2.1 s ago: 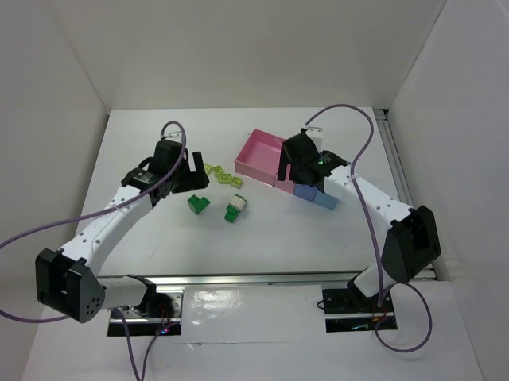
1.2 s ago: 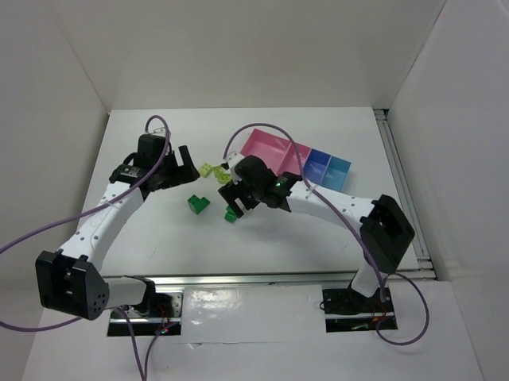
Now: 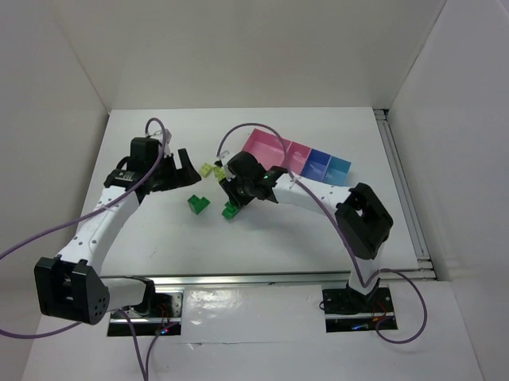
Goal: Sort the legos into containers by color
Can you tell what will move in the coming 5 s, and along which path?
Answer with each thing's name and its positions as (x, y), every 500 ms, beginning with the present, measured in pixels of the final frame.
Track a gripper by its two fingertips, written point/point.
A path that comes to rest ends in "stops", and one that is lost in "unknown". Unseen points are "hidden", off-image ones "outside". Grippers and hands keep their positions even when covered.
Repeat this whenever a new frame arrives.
cream lego brick: hidden hidden (260, 191) (260, 192) (267, 187) (284, 170) (286, 167) (290, 167) (293, 173) stops
flat green lego brick: (233, 207) (247, 185) (253, 194) hidden hidden (248, 184) (243, 187) (245, 191) (251, 183) (263, 157) (269, 150)
large sloped green lego: (230, 211) (243, 189) (247, 200) (247, 203) (244, 201) (235, 194) hidden hidden hidden (232, 187) (232, 187)
robot's left gripper: (174, 183)/(197, 178) (210, 185)/(231, 194) (235, 182)/(254, 197) (244, 188)/(255, 197) (248, 192)/(252, 195) (236, 183)/(240, 185) (230, 188)/(235, 189) (232, 192)/(237, 193) (238, 188)/(242, 189) (254, 149)/(261, 148) (220, 161)/(240, 160)
robot's right gripper: (233, 201)/(240, 196) (253, 181)/(259, 179) (255, 186)/(259, 186) (254, 189)/(258, 190) (260, 186)/(265, 188) (283, 168)/(290, 170) (282, 161)/(290, 163) (283, 156)/(300, 160) (289, 161)/(304, 165) (303, 163)/(323, 170) (301, 175)/(322, 181)

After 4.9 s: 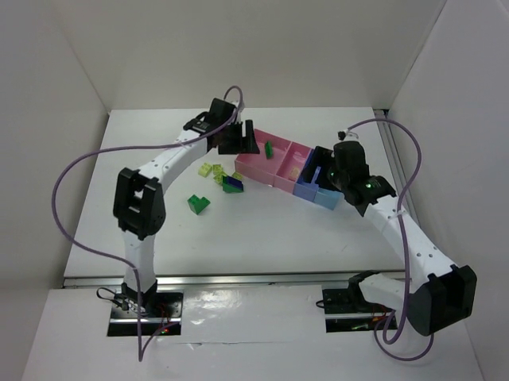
flat green lego brick: (199, 205) (199, 205) (199, 205) (202, 204) (205, 196) (238, 179) (242, 178) (243, 181) (248, 182) (261, 183) (278, 183)
flat green lego brick: (202, 206) (202, 206) (202, 206) (205, 206) (208, 198) (241, 180) (245, 179) (246, 182) (251, 184) (263, 186) (280, 185)
small square green lego: (193, 200) (193, 200) hidden hidden hidden (231, 179) (235, 180) (236, 181) (236, 182) hidden hidden
small square green lego: (196, 203) (196, 203) (196, 203) (198, 205) (201, 198) (234, 180) (238, 180) (239, 183) (239, 183) hidden hidden
robot's left gripper: (237, 152)/(256, 152) (189, 191)/(215, 191) (188, 203)/(209, 207) (195, 204)/(207, 207) (192, 194)/(198, 195) (227, 184)/(230, 185) (233, 183)/(234, 183) (235, 184)/(236, 185) (232, 181)/(233, 181) (228, 175)/(231, 174) (209, 206)/(215, 206)
robot's right gripper: (303, 173)/(324, 179) (292, 181)/(314, 185) (290, 186)/(311, 189) (290, 187)/(312, 190) (288, 188)/(310, 190) (263, 185)/(274, 181) (255, 182)/(260, 178) (244, 177)/(246, 175) (249, 177)/(251, 176) (263, 176)/(269, 177) (283, 177)/(291, 179)

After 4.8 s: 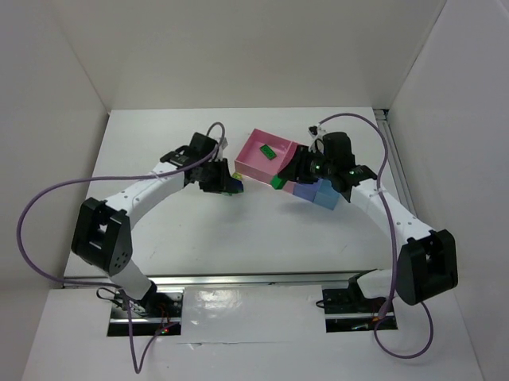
flat green lego brick: (278, 181) (279, 186) (272, 194) (268, 199) (269, 199) (257, 190) (257, 160) (263, 154) (264, 160) stops
flat green lego brick: (280, 183) (281, 188) (275, 196) (271, 200) (271, 200) (275, 198) (292, 189) (298, 172) (277, 153) (259, 149) (255, 149)
robot's left gripper: (223, 191)/(229, 191) (197, 214)/(220, 215) (239, 185)/(253, 192) (260, 199)/(267, 206) (266, 201)/(267, 202) (253, 191)/(254, 192) (246, 166)/(249, 166) (247, 155)/(267, 153) (206, 182)/(231, 181) (198, 205)/(219, 204) (203, 209)/(215, 209)
robot's right gripper: (279, 175)/(287, 176) (284, 179)/(292, 180) (272, 187)/(277, 186) (270, 192)/(273, 192) (270, 192)/(272, 192) (274, 190)/(278, 190) (295, 178)/(303, 180) (302, 168)/(310, 171) (272, 143)/(281, 145) (260, 142)/(281, 145) (274, 145)/(295, 148)

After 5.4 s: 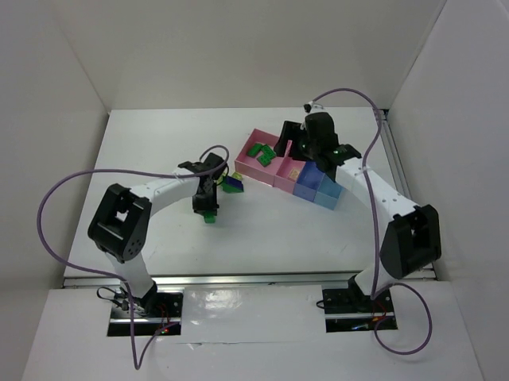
small square green lego: (209, 215) (228, 209) (247, 201) (245, 199) (243, 187) (248, 160) (259, 165) stops
small square green lego: (210, 220) (231, 212) (253, 203) (252, 201) (253, 195) (265, 187) hidden (271, 148) (278, 150) stops
robot's left gripper: (205, 214)/(211, 213) (231, 194)/(236, 194) (250, 195)/(252, 196) (251, 194)/(252, 195) (241, 185)/(243, 186) (250, 157)/(255, 156) (249, 152)/(270, 149) (204, 162)/(226, 158) (191, 172)/(212, 167) (191, 171)/(209, 170) (196, 169)/(200, 169)
robot's right gripper: (275, 148)/(296, 151) (260, 191)/(270, 190) (259, 195)/(261, 190) (250, 206)/(250, 201) (250, 204)/(251, 202) (274, 183)/(282, 183) (282, 166)/(291, 167) (263, 143)/(278, 145) (267, 140)/(285, 142) (273, 146)/(292, 148) (274, 148)/(293, 149)

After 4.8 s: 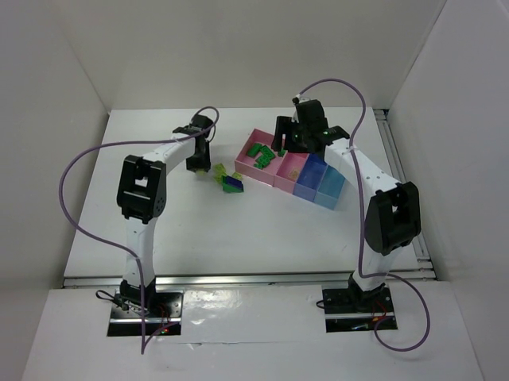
lime lego brick: (201, 170) (220, 156) (269, 142) (314, 159) (312, 177) (311, 183) stops
robot's left gripper: (195, 171)/(204, 170) (196, 157)/(200, 156) (284, 148)/(287, 149) (307, 164)/(311, 164) (299, 167)/(313, 168) (212, 163)/(231, 158) (225, 191)/(240, 188) (211, 182)/(231, 178) (213, 198)/(236, 203) (214, 191)/(234, 199) (224, 187)/(240, 194)
robot's right gripper: (273, 146)/(292, 148) (288, 152)/(307, 154) (329, 163)/(352, 175) (356, 164)/(379, 181) (340, 171)/(365, 184) (295, 175)/(316, 178) (285, 175)/(306, 177) (270, 181)/(291, 182) (265, 174)/(287, 177) (273, 173)/(295, 177) (273, 174)/(295, 178)

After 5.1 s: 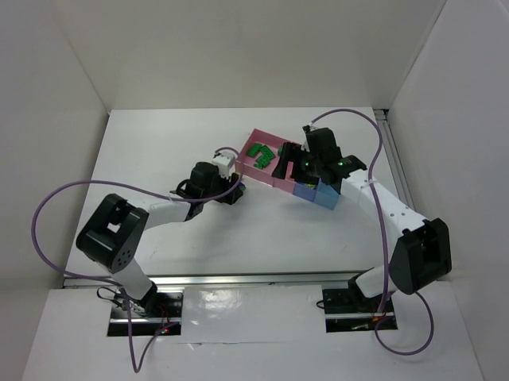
large sloped green lego: (235, 190) (235, 189) (237, 186) (247, 181) (250, 199) (249, 199) (249, 198) (246, 196) (241, 191) (244, 183) (250, 169)
dark purple lego plate: (237, 186) (237, 185) (238, 182) (246, 172) (249, 191) (249, 191) (248, 190) (254, 186) (282, 173) (312, 169) hidden
robot's left gripper: (226, 186)/(240, 192) (228, 188)/(240, 192) (228, 187)/(233, 188) (239, 175)/(239, 177) (245, 196)/(244, 197) (244, 195)/(243, 196) (244, 194)/(242, 195) (244, 191)/(242, 193) (237, 189)/(236, 190) (236, 181)/(235, 181) (247, 154)/(250, 155)
robot's right gripper: (273, 174)/(295, 178) (273, 175)/(295, 179) (273, 174)/(295, 178) (260, 178)/(275, 175) (251, 182)/(263, 177) (249, 190)/(256, 188) (247, 194)/(251, 192) (250, 189)/(254, 187) (271, 177)/(277, 178) (314, 170)/(323, 174) (323, 172)/(332, 177)

